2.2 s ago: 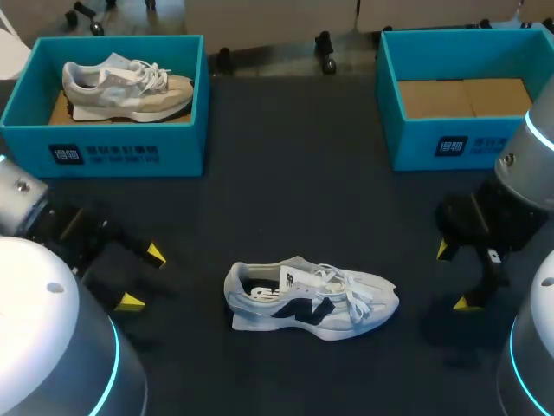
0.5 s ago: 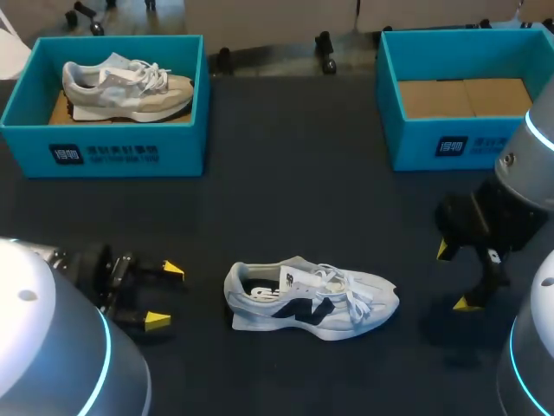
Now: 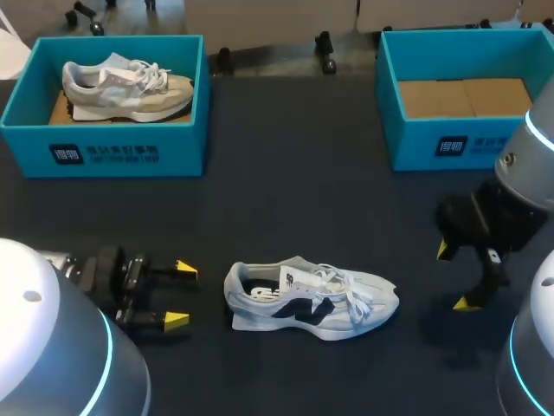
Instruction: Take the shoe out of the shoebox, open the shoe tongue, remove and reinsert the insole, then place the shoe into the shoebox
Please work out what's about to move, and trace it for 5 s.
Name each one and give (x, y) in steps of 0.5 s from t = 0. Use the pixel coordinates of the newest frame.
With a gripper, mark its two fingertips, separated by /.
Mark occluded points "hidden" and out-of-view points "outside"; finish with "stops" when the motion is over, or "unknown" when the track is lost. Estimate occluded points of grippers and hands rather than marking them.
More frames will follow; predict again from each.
robot's left gripper: (196, 278)/(188, 317) (201, 277)/(195, 318) (215, 276)/(211, 316) (224, 274)/(221, 315) (234, 277)/(229, 318) (241, 276)/(238, 317) (249, 276)/(244, 316) (252, 278)/(248, 318) (253, 279)/(250, 320) (259, 278)/(256, 319) (262, 278)/(260, 318)

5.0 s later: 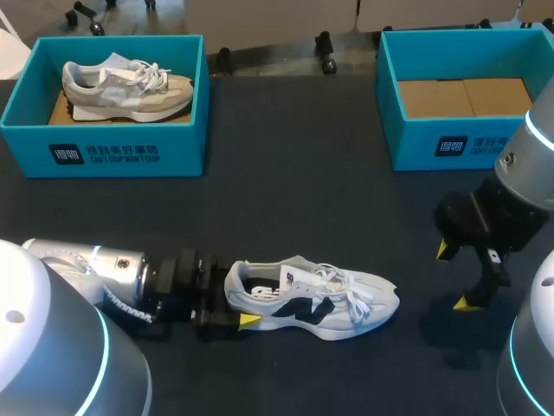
robot's right gripper: (459, 307)/(444, 263) (459, 307)/(444, 263) (459, 307)/(444, 263) (450, 294)/(447, 253) (404, 274)/(428, 245) (367, 259)/(412, 246) (322, 254)/(375, 260) (295, 249)/(348, 253) (274, 257)/(324, 256) (273, 272)/(322, 263) (280, 282)/(327, 270)

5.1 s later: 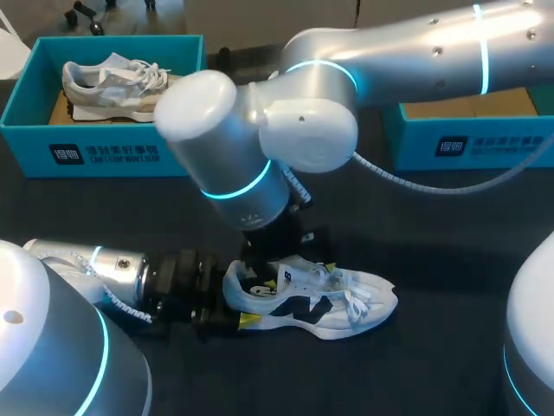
robot's right gripper: (281, 284)/(327, 271) (285, 290)/(329, 273) (298, 294)/(342, 274) (301, 285)/(349, 273) (303, 278)/(352, 276) (310, 271)/(335, 272) (308, 271)/(322, 272) (317, 273)/(319, 273) (345, 283)/(347, 283) (372, 284)/(373, 284) (378, 292)/(379, 293)

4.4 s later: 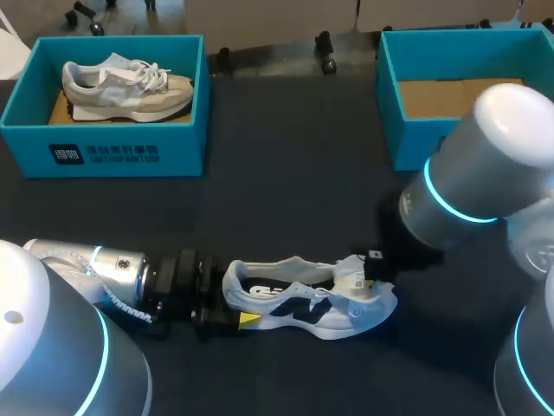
robot's right gripper: (368, 283)/(369, 283) (377, 291)/(379, 291) (376, 297)/(384, 300) (351, 278)/(393, 289) (327, 245)/(378, 241) (318, 249)/(335, 236) (318, 247)/(318, 247) (293, 252)/(293, 252) (292, 254)/(292, 254) (274, 269)/(274, 269) (269, 279)/(269, 279)

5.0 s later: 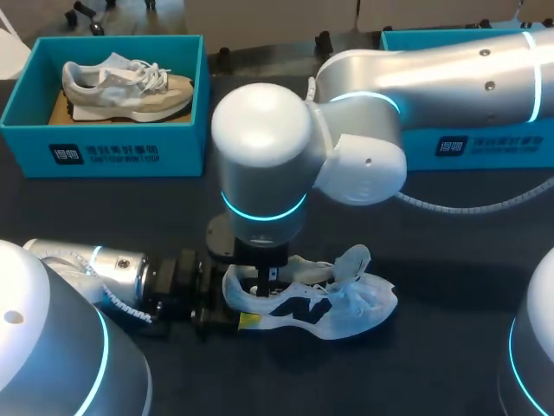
robot's right gripper: (269, 279)/(269, 279) (272, 285)/(272, 285) (274, 290)/(274, 290) (288, 292)/(288, 292) (300, 290)/(300, 290) (302, 299)/(306, 279) (298, 307)/(302, 289) (295, 315)/(298, 305) (294, 315)/(295, 312) (293, 308)/(294, 305) (301, 300)/(302, 296)

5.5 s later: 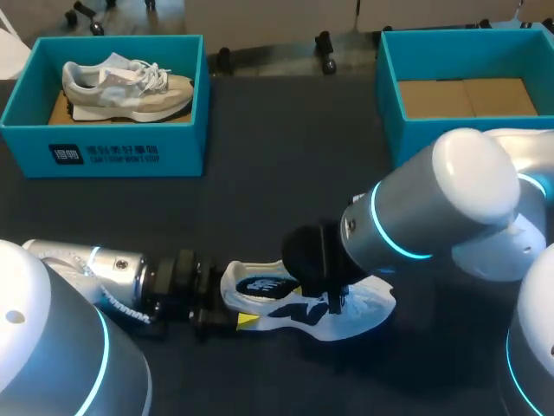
robot's right gripper: (299, 289)/(299, 282) (299, 288)/(296, 267) (300, 276)/(297, 258) (300, 269)/(295, 251) (286, 259)/(278, 241) (285, 257)/(279, 242) (286, 250)/(280, 239) (273, 253)/(268, 244) (263, 260)/(259, 253) (258, 266)/(256, 260) (253, 267)/(253, 267)

